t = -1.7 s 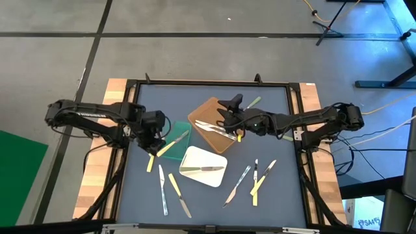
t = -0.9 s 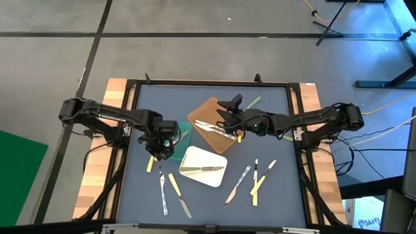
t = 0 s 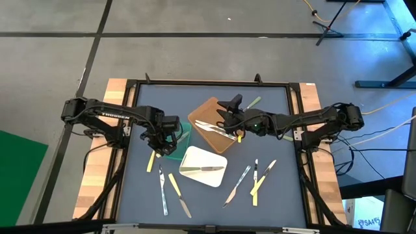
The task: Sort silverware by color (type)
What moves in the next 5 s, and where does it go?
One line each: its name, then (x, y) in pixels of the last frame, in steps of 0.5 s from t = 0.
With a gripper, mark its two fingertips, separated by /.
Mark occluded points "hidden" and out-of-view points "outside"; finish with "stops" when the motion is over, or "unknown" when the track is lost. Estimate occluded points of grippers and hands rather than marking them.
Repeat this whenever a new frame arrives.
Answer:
robot's left gripper: (161, 154)/(163, 156) (160, 155)/(163, 157) (164, 145)/(168, 147) (182, 128)/(184, 132) (182, 124)/(184, 128) stops
robot's right gripper: (217, 109)/(218, 102) (219, 107)/(220, 100) (227, 95)/(228, 88) (240, 76)/(243, 68) (248, 79)/(251, 73) (250, 93)/(250, 87) (252, 99)/(252, 93) (253, 104)/(252, 97) (253, 108)/(251, 101) stops

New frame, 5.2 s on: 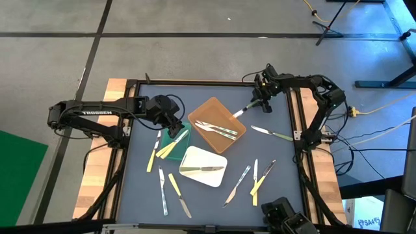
green-handled knife: (247, 108) (244, 106) (242, 103) (238, 100) (234, 97) stops
robot's right gripper: (253, 106)/(251, 103) (252, 104)/(252, 104) (246, 104)/(246, 103) (242, 101)/(242, 100) (240, 96)/(240, 95) (240, 96)/(240, 96) (240, 97)/(240, 95) (240, 97)/(240, 96) (240, 97)/(240, 92) (238, 97)/(239, 91) (241, 88)/(242, 83)

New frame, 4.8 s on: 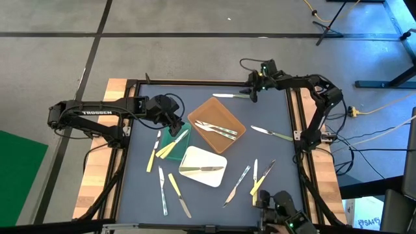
robot's right gripper: (239, 92)/(240, 86) (243, 83)/(245, 80) (246, 95)/(248, 92) (245, 98)/(247, 94) (239, 100)/(240, 95) (236, 101)/(237, 96) stops

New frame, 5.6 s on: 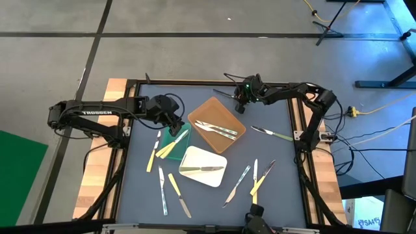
robot's left gripper: (182, 120)/(184, 123) (184, 114)/(187, 118) (184, 113)/(187, 117) stops
robot's right gripper: (235, 97)/(235, 97) (235, 97)/(235, 97) (237, 96)/(237, 95) (238, 97)/(240, 94) (239, 97)/(239, 96) (238, 98)/(238, 98) (238, 102)/(238, 101) (241, 100)/(241, 100) (245, 97)/(246, 96) (246, 103)/(248, 99) (245, 106)/(247, 103)

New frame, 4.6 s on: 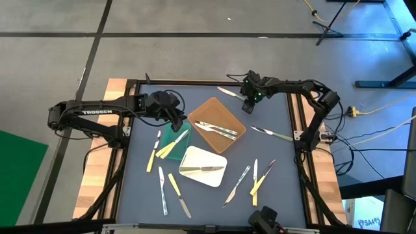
robot's left gripper: (184, 113)/(187, 117) (188, 108)/(190, 112) (206, 97)/(207, 101) (224, 90)/(225, 94) (231, 93)/(231, 97) stops
robot's right gripper: (246, 104)/(248, 100) (245, 105)/(246, 104) (245, 106)/(246, 104) (245, 105)/(246, 104) (243, 104)/(244, 103) (242, 102)/(242, 101) (233, 98)/(234, 97) (233, 99)/(233, 99) stops

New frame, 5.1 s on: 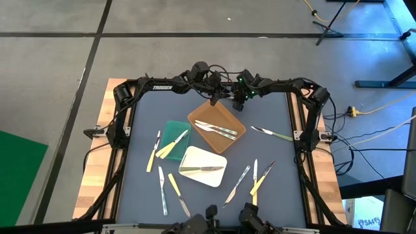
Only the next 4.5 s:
green-handled knife: (226, 96) (226, 96) (226, 96) (226, 96) (226, 95) (226, 94) (225, 93) (221, 89) (212, 86) (210, 93)
robot's left gripper: (230, 93)/(231, 96) (226, 86)/(226, 90) (225, 85)/(225, 88) (225, 85)/(225, 88) (225, 85)/(225, 88) (225, 85)/(225, 88) (223, 84)/(223, 86) (215, 78)/(215, 81) (195, 80)/(195, 85) (189, 87)/(189, 92)
robot's right gripper: (232, 102)/(233, 99) (233, 101)/(233, 101) (234, 100)/(234, 100) (234, 100)/(234, 99) (235, 98)/(235, 97) (235, 98)/(236, 97) (234, 98)/(234, 98) (233, 96)/(233, 96) (227, 87)/(227, 87) (217, 93)/(217, 93)

